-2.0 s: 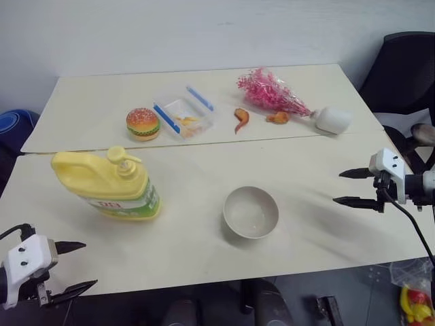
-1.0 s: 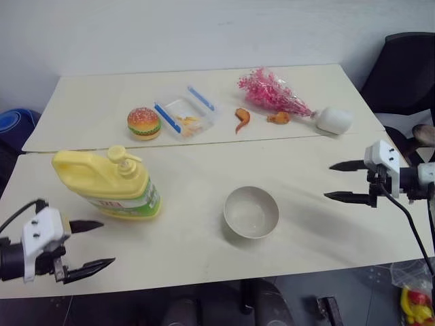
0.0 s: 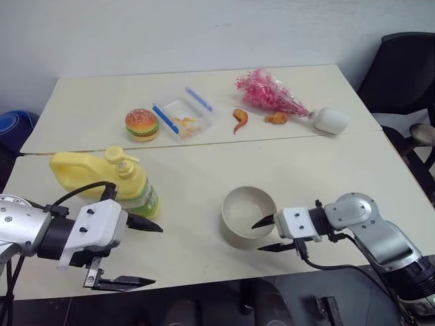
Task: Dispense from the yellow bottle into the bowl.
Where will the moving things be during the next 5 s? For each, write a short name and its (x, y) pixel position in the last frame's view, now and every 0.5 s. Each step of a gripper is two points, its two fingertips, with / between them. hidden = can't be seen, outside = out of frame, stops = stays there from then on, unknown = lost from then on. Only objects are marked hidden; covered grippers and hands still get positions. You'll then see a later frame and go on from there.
beige bowl: (251, 213) (250, 209) (248, 197) (211, 172) (178, 165) (153, 162) (146, 165) (139, 169) (139, 170) (139, 171) (135, 183)
yellow pump bottle: (109, 186) (109, 186) (107, 187) (101, 189) (93, 193) (87, 195) (85, 197) (82, 199) (84, 198) (86, 198) (92, 191)
left gripper: (163, 231)/(156, 281) (167, 224)/(160, 273) (154, 186)/(154, 236) (123, 143)/(125, 172) (114, 146)/(115, 159) (107, 148)/(108, 151) (99, 154)/(99, 157) (90, 160)/(91, 163) (93, 162)/(93, 166) (95, 166)/(96, 169) (100, 187)/(100, 192)
right gripper: (251, 228)/(257, 249) (249, 229)/(249, 237) (248, 218)/(247, 225) (214, 194)/(213, 202) (184, 187)/(184, 197) (163, 186)/(164, 197) (158, 191)/(159, 201) (152, 196)/(155, 206) (153, 197)/(156, 206) (154, 198)/(156, 207) (152, 209)/(156, 219)

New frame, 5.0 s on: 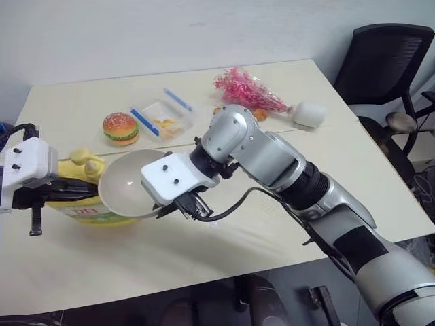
beige bowl: (135, 183) (135, 183) (145, 159) (138, 151) (131, 151) (127, 152) (128, 153) (131, 155) (134, 156) (137, 153) (194, 156)
yellow pump bottle: (92, 191) (77, 186) (81, 189) (79, 190) (76, 191) (75, 192) (78, 192) (81, 193) (84, 194) (81, 190) (88, 185)
left gripper: (100, 187)/(100, 192) (86, 153)/(86, 157) (46, 127)/(48, 132) (81, 138)/(82, 142) (82, 138)/(83, 141) (80, 140)/(80, 143) (85, 141)/(86, 145) (91, 144)/(92, 147) (94, 148)/(95, 152) (88, 134)/(89, 138) (65, 122)/(66, 126)
right gripper: (152, 209)/(156, 219) (153, 209)/(157, 219) (156, 181)/(158, 191) (148, 174)/(150, 185) (143, 175)/(146, 186) (142, 177)/(144, 188) (142, 177)/(145, 188) (144, 177)/(146, 188) (145, 177)/(147, 189) (150, 176)/(152, 187) (199, 175)/(199, 184)

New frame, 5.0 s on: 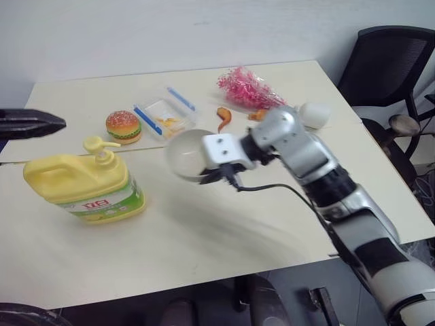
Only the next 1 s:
beige bowl: (194, 156) (272, 171) (277, 166)
yellow pump bottle: (88, 185) (94, 181) (96, 179)
left gripper: (65, 122)/(66, 126) (94, 150)/(100, 173) (99, 145)/(110, 188)
right gripper: (199, 175)/(199, 184) (262, 190)/(260, 203) (292, 143)/(283, 172)

